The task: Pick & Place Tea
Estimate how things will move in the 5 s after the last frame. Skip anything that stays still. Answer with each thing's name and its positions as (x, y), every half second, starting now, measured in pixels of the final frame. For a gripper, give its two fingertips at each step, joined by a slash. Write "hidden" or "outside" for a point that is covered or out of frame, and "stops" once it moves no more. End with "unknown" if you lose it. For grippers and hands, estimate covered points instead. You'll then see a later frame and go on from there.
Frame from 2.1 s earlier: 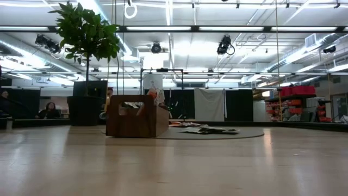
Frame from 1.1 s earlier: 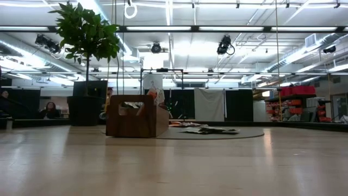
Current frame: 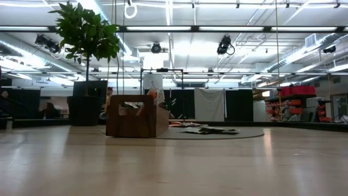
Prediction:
robot's right gripper: outside outside outside outside outside outside (187, 3)/(187, 3) (187, 6)/(187, 6) (187, 6)/(187, 6) (187, 6)/(187, 6) (189, 2)/outside

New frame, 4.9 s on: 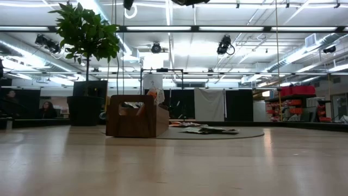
dark tea packet: (181, 0) (167, 18) (162, 57) (155, 87) (151, 97) (152, 95) (153, 94) (153, 99) (153, 93) (152, 96) (151, 100)
robot's left gripper: outside (157, 8)/(157, 8) (153, 43)/(153, 43) (155, 82)/(155, 82) (150, 93)/(151, 93) (153, 92)/(153, 92) (155, 91)/(155, 91) (156, 99)/(156, 99) (159, 101)/(160, 101) (153, 99)/(163, 96) (153, 58)/(163, 51)
robot's right gripper: (187, 4)/(190, 0) outside (199, 2)/(204, 2) (202, 7)/(208, 8) (203, 7)/(208, 9) (202, 7)/(207, 8) (202, 7)/(207, 8) (201, 6)/(207, 8) (201, 6)/(206, 8) (202, 7)/(207, 9) (207, 21)/(211, 25)

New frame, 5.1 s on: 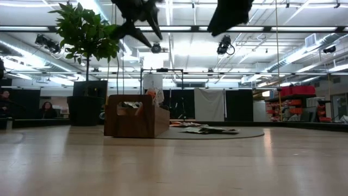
yellow tea packet: (219, 130) (219, 130) (219, 130) (216, 129) (214, 128) (214, 127) (203, 114) (194, 90) (191, 66) (188, 42) (175, 20)
robot's left gripper: (152, 49)/(162, 41) (151, 25)/(161, 13) (151, 23)/(160, 11) (150, 23)/(160, 11) (151, 23)/(160, 12) (151, 23)/(160, 11) (151, 23)/(160, 11) (152, 20)/(160, 8) (152, 11)/(155, 0) outside outside
robot's right gripper: (208, 31)/(213, 35) (221, 80)/(224, 84) (228, 110)/(229, 108) (228, 134)/(229, 129) (228, 134)/(229, 131) (229, 133)/(229, 132) (218, 119)/(218, 118) (208, 92)/(208, 92) (205, 66)/(205, 66) (204, 39)/(204, 39) (186, 11)/(186, 11)

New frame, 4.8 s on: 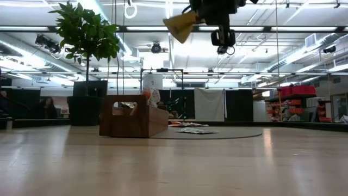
yellow tea packet: (180, 26) (168, 12) (166, 10) (165, 7) (168, 4) (174, 0) hidden hidden hidden hidden hidden
robot's left gripper: outside outside (168, 7)/(164, 9) (167, 8)/(166, 8) (166, 7)/(165, 7) outside outside outside outside outside outside
robot's right gripper: (195, 22)/(195, 22) (181, 6)/(181, 6) outside outside/(179, 0) outside outside outside outside outside outside outside

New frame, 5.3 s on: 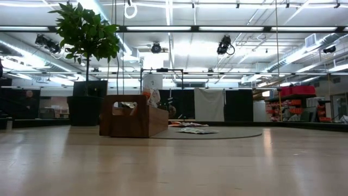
yellow tea packet: hidden hidden (195, 5) (194, 7) (192, 9) (191, 10) (191, 10) (192, 8) (176, 22) (142, 61) (140, 83)
robot's left gripper: outside outside outside (183, 4)/outside (187, 9)/outside (188, 7)/outside (188, 4)/(188, 3) outside (169, 11)/(169, 11) (133, 50)/(133, 50) (139, 76)/(139, 76)
robot's right gripper: outside outside (202, 6)/(202, 6) (200, 10)/(200, 10) (198, 14)/(198, 14) (199, 14)/(199, 14) (199, 15)/(199, 15) (204, 11)/(207, 11) (223, 8)/(228, 10) stops

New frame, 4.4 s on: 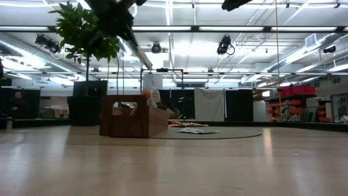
yellow tea packet: (142, 56) (140, 78) (138, 95) (136, 100) (135, 103) (134, 107) stops
robot's left gripper: (137, 45)/(137, 45) (137, 73)/(137, 73) (140, 93)/(140, 93) (137, 94)/(137, 94) (137, 95)/(141, 93) (148, 86)/(156, 81) (155, 35)/(160, 26) (151, 7)/outside (141, 0)/outside stops
robot's right gripper: (223, 8)/(228, 9) (222, 6)/(227, 8) (221, 6)/(226, 8) (221, 6)/(226, 8) (221, 6)/(226, 8) (221, 6)/(226, 8) (208, 23)/(210, 28) (196, 78)/(194, 81) (202, 125)/(200, 122) (210, 136)/(209, 133) (209, 135)/(209, 134)

